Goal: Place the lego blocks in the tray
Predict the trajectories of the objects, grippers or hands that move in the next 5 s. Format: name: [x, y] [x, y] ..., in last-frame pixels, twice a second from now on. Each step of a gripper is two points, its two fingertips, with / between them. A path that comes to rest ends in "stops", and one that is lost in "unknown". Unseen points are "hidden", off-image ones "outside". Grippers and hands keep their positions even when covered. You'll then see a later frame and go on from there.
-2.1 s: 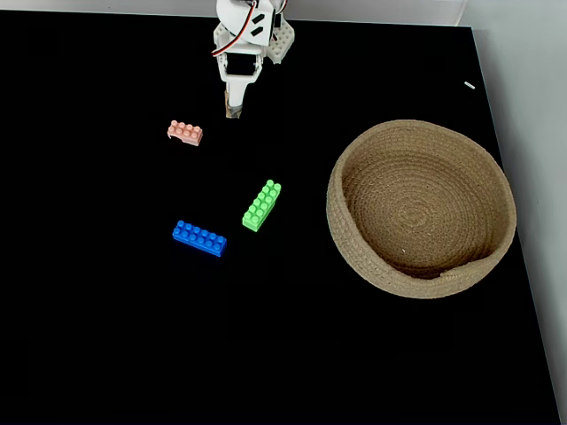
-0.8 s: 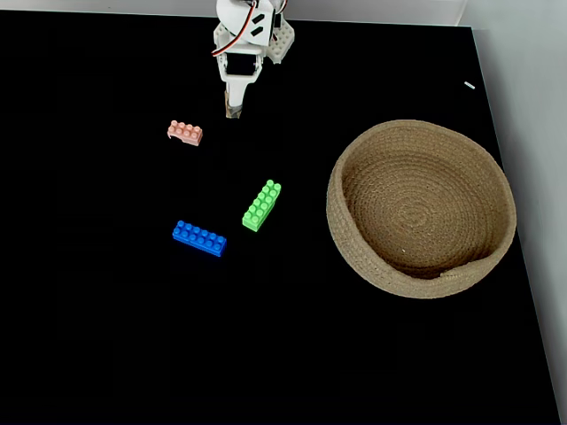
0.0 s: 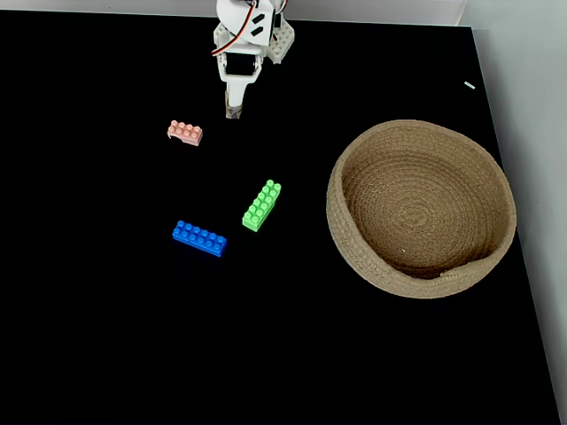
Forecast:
pink lego block: [185, 133] [185, 133] [185, 133] [185, 133] [190, 125] [227, 118] [343, 125] [415, 156] [428, 211] stops
white robot gripper: [233, 118]/[232, 112] [202, 123]/[213, 112] [174, 136]/[194, 118] [173, 143]/[191, 122] [180, 132]/[196, 115] [221, 124]/[230, 110] [344, 131]/[339, 118] [414, 154]/[403, 143] [401, 176]/[398, 160] [276, 180]/[294, 148] [257, 188]/[238, 150]

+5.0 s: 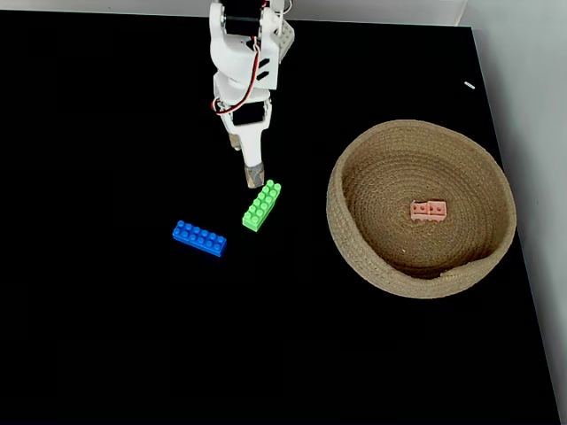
green lego block: [261, 205] [261, 205] [260, 203] [251, 192] [247, 177] [283, 145] [369, 136] [385, 183] [378, 203] [371, 222] [371, 222]
white robot gripper: [256, 187]/[237, 149] [265, 204]/[243, 171] [270, 215]/[247, 187] [260, 205]/[244, 182] [254, 190]/[246, 171] [282, 159]/[282, 142] [371, 144]/[368, 129] [365, 171]/[369, 153] [259, 178]/[285, 152] [153, 185]/[201, 151] [142, 226]/[194, 189]

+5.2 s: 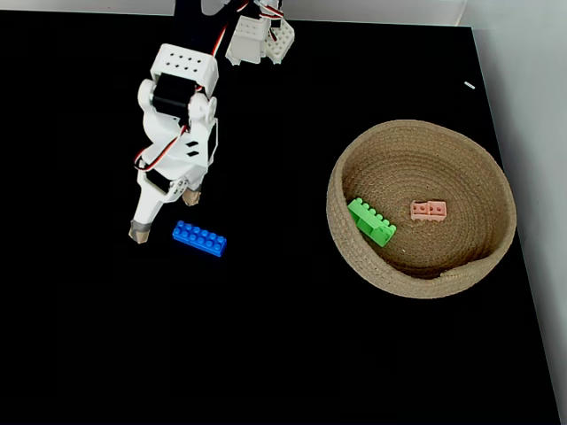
blue lego block: [199, 238] [202, 241] [205, 245] [236, 213] [274, 174] [321, 176] [365, 200] stops
white robot gripper: [138, 242]/[190, 205] [158, 249]/[197, 218] [178, 256]/[204, 231] [214, 224]/[236, 201] [254, 182]/[274, 161] [296, 176]/[317, 149] [321, 180]/[343, 152] [283, 139]/[288, 140] [255, 132]/[259, 130] [238, 128]/[241, 124] [238, 128]/[242, 124]

